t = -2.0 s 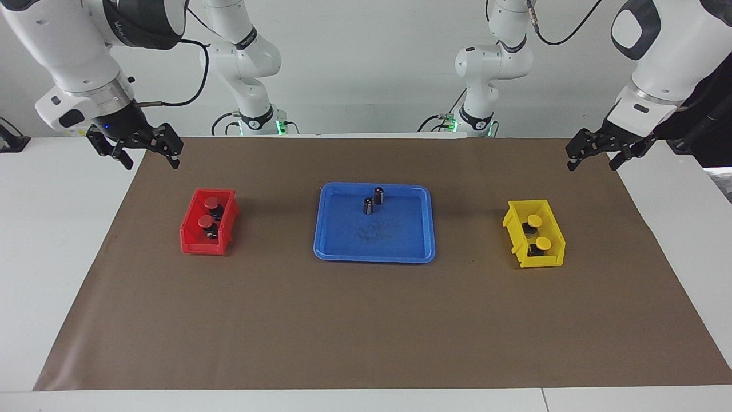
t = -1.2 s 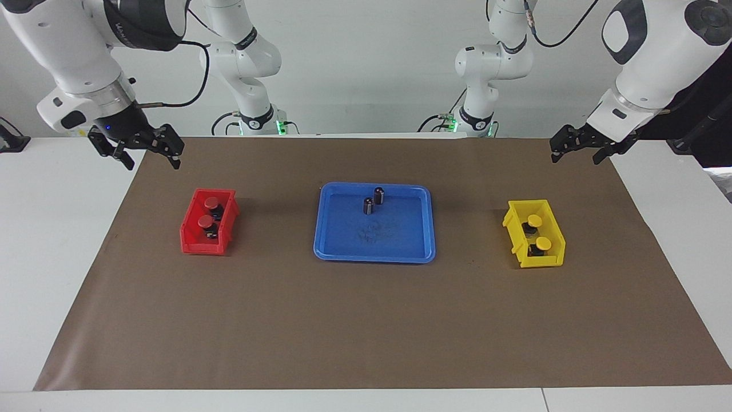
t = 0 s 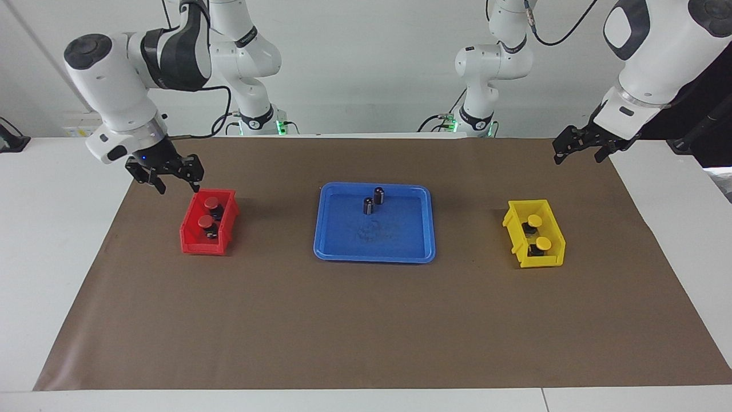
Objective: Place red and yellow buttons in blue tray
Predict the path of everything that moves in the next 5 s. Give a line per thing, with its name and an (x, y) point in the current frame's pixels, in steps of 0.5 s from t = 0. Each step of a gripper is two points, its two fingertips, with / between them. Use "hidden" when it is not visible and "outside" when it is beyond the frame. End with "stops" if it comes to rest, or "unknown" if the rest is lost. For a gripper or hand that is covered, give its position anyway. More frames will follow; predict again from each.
red push button: (208, 227) (208, 227) (208, 227) (208, 227) (208, 227) (203, 221) (235, 215) (345, 223) (365, 230) stops
robot's left gripper: (560, 161)/(598, 159) (563, 162)/(601, 160) (562, 164)/(600, 163) (561, 169)/(599, 167) (558, 173)/(596, 171) (559, 173)/(596, 171) (553, 200)/(588, 198) (541, 235)/(565, 234) (540, 245)/(563, 244) (536, 246)/(559, 245) (533, 246)/(554, 245)
robot's right gripper: (163, 191)/(195, 190) (185, 222)/(210, 221) (193, 225)/(215, 224) (195, 225)/(217, 224) (197, 225)/(212, 224) (195, 220)/(210, 220) (221, 210)/(238, 209) (349, 219)/(364, 220) (357, 228)/(372, 230) (356, 227)/(377, 229) (292, 231)/(321, 233)

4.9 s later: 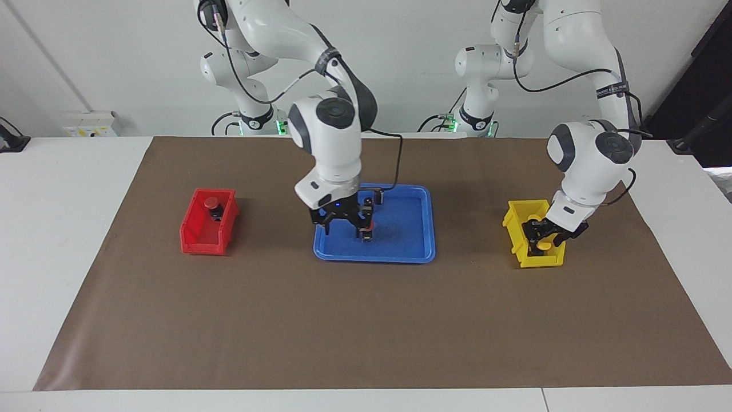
red push button: (214, 208) (214, 208) (214, 208) (214, 208) (213, 208) (211, 208) (205, 206) (246, 212) (309, 221) (334, 226) (335, 228)
yellow push button: (540, 246) (542, 245) (486, 227) (418, 219) (395, 224) (391, 230) stops
robot's left gripper: (533, 246)/(556, 245) (537, 245)/(551, 244) (515, 215)/(531, 214) (399, 213)/(413, 214) (384, 225)/(397, 226) (386, 228)/(399, 228) (383, 223)/(409, 223) (440, 183)/(477, 183) (552, 150)/(591, 155) (545, 192)/(576, 193) (534, 215)/(557, 214)
robot's right gripper: (326, 233)/(354, 236) (207, 208)/(235, 208) (192, 207)/(218, 205) (201, 207)/(224, 205) (202, 208)/(224, 206) (205, 208)/(218, 206) (195, 204)/(210, 202) (275, 206)/(290, 207) (323, 219)/(338, 220) (330, 222)/(344, 222) (325, 225)/(346, 226)

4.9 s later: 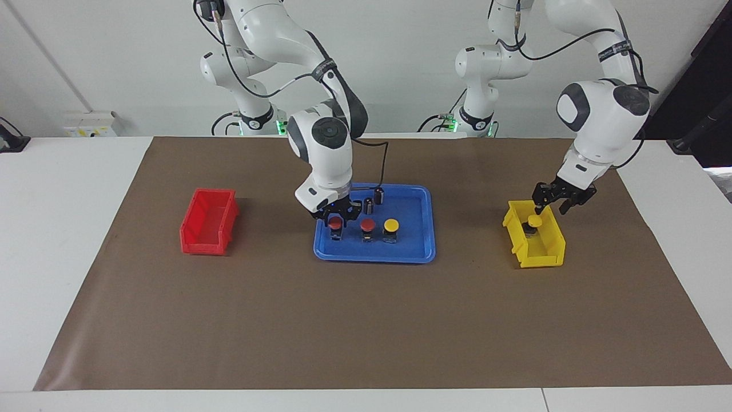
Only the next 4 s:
yellow push button: (532, 224) (532, 224) (532, 224) (535, 216) (494, 207) (433, 222) (419, 231) stops
robot's left gripper: (540, 212)/(562, 212) (525, 222)/(548, 221) (524, 224)/(543, 224) (533, 218)/(546, 218) (491, 202)/(506, 202) (422, 218)/(435, 218) (412, 231)/(425, 231) (412, 219)/(441, 218) (487, 171)/(524, 173)
robot's right gripper: (327, 225)/(343, 226) (296, 220)/(331, 223) (218, 188)/(257, 192) (157, 160)/(198, 163) (129, 152)/(170, 154) (142, 153)/(183, 154) (136, 159)/(178, 160) stops

